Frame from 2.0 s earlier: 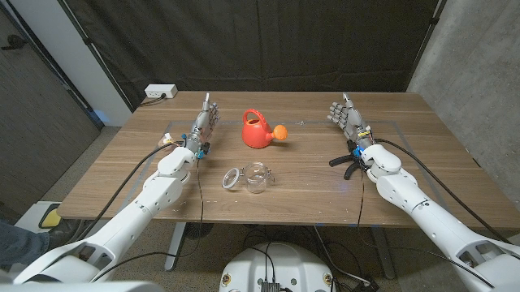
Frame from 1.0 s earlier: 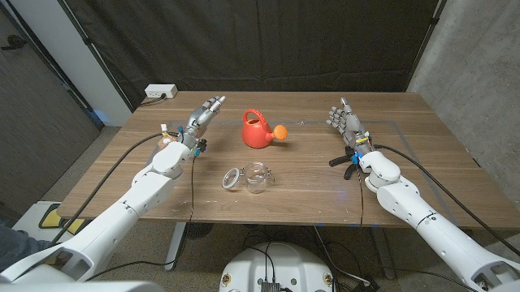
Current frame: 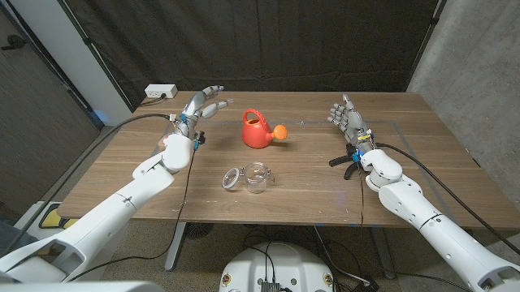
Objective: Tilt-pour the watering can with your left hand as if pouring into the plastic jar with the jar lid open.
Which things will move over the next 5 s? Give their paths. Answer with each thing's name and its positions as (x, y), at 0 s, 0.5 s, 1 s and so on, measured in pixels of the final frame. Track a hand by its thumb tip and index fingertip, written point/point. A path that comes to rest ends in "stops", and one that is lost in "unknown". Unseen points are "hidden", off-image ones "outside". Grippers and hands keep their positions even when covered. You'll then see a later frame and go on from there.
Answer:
left robot hand: (232, 101)/(223, 88) (239, 100)/(233, 85) (242, 102)/(241, 87) (244, 103)/(246, 88) (247, 106)/(251, 92) (251, 108)/(257, 96) (253, 113)/(262, 101) (254, 117)/(264, 106) (254, 118)/(264, 109) (256, 121)/(264, 114) (256, 119)/(264, 115)

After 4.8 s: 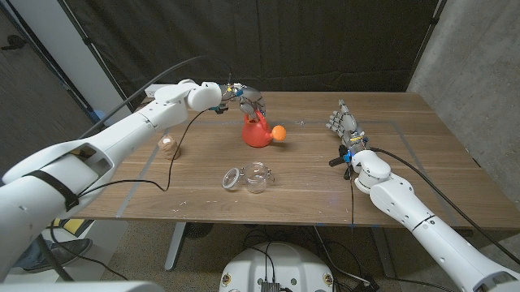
red watering can with orange nozzle: (260, 131) (261, 129) (261, 129) (261, 129) (259, 128) (259, 125) (259, 124) (258, 123) (259, 119) (257, 115) (252, 111)
left robot hand: (257, 121)/(264, 116) (256, 117)/(263, 113) (255, 116)/(263, 112) (257, 117)/(262, 113) (260, 115)/(261, 111) (262, 112)/(260, 108) (262, 111)/(260, 107) (263, 110)/(261, 106) (265, 106)/(263, 102) (262, 101)/(262, 97) (255, 95)/(256, 92)
right robot hand: (340, 100)/(334, 112) (339, 100)/(333, 112) (339, 100)/(332, 112) (339, 100)/(332, 112) (339, 100)/(333, 112) (340, 100)/(334, 112) (341, 100)/(334, 112) (344, 101)/(336, 113) (348, 102)/(339, 114) stops

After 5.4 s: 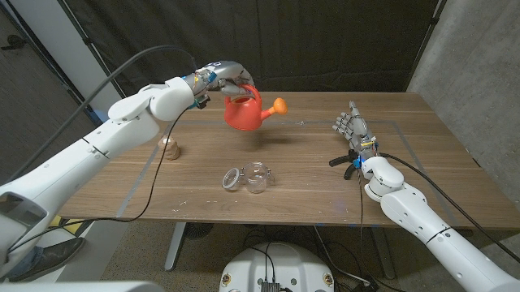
red watering can with orange nozzle: (248, 109) (241, 109) (234, 109) (229, 110) (222, 116) (214, 122) (205, 127) (199, 131) (194, 134) (195, 137) (207, 133)
left robot hand: (251, 93)/(252, 90) (247, 94)/(248, 90) (243, 95)/(245, 90) (239, 96)/(241, 91) (232, 100)/(235, 95) (223, 105)/(228, 101) (215, 111)/(220, 106) (209, 115)/(215, 110) (206, 117)/(212, 112) (207, 117)/(213, 111) (214, 115)/(217, 108)
right robot hand: (351, 101)/(341, 114) (355, 101)/(344, 113) (358, 101)/(346, 112) (358, 103)/(346, 114) (357, 105)/(345, 117) (355, 107)/(343, 118) (353, 108)/(340, 119) (351, 110)/(338, 120) (350, 111)/(337, 121) stops

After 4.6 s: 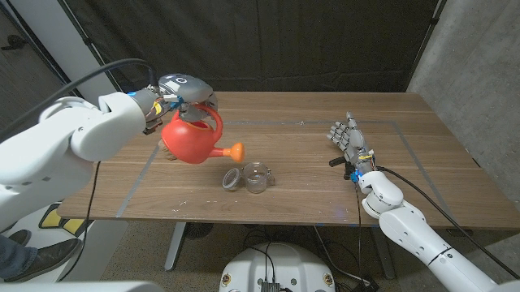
red watering can with orange nozzle: (196, 137) (210, 132) (219, 129) (212, 131) (212, 132) (211, 132) (209, 133) (208, 133) (207, 131) stops
left robot hand: (208, 117)/(214, 111) (215, 114)/(218, 107) (216, 116)/(217, 107) (214, 117)/(217, 108) (215, 117)/(219, 109) (215, 118)/(221, 110) (214, 120)/(221, 113) (214, 122)/(223, 115) (215, 121)/(224, 115) stops
right robot hand: (349, 113)/(336, 122) (349, 114)/(337, 124) (349, 116)/(336, 126) (346, 118)/(334, 127) (345, 120)/(333, 131) (343, 122)/(331, 133) (340, 122)/(329, 134) stops

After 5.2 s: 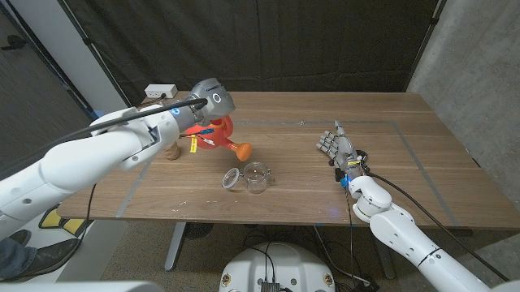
red watering can with orange nozzle: (212, 130) (216, 131) (222, 131) (226, 129) (227, 127) (224, 126) (227, 126) (237, 122) (243, 121) (249, 122) (254, 126)
left robot hand: (219, 119)/(227, 112) (220, 116)/(225, 108) (226, 115)/(227, 106) (231, 114)/(229, 105) (232, 112)/(228, 104) (230, 110)/(225, 102) (232, 110)/(225, 102) (239, 108)/(231, 100) (245, 107)/(236, 100) (250, 109)/(241, 101) (256, 114)/(247, 104)

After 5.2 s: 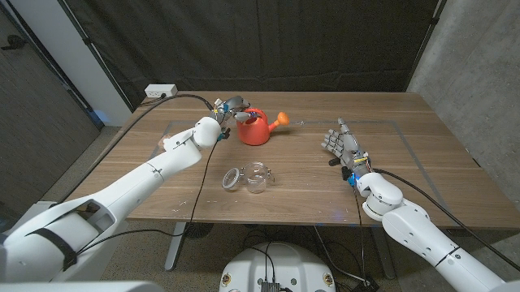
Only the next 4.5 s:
red watering can with orange nozzle: (257, 127) (260, 127) (262, 127) (263, 127) (266, 120) (267, 118) (268, 119) (270, 120) (269, 125) (268, 130)
left robot hand: (258, 115)/(249, 105) (262, 114)/(253, 105) (263, 116)/(254, 106) (266, 118)/(257, 106) (267, 118)/(263, 106) (269, 118)/(266, 108) (270, 116)/(266, 105) (269, 114)/(265, 105) (264, 111)/(263, 103) (260, 108)/(260, 101)

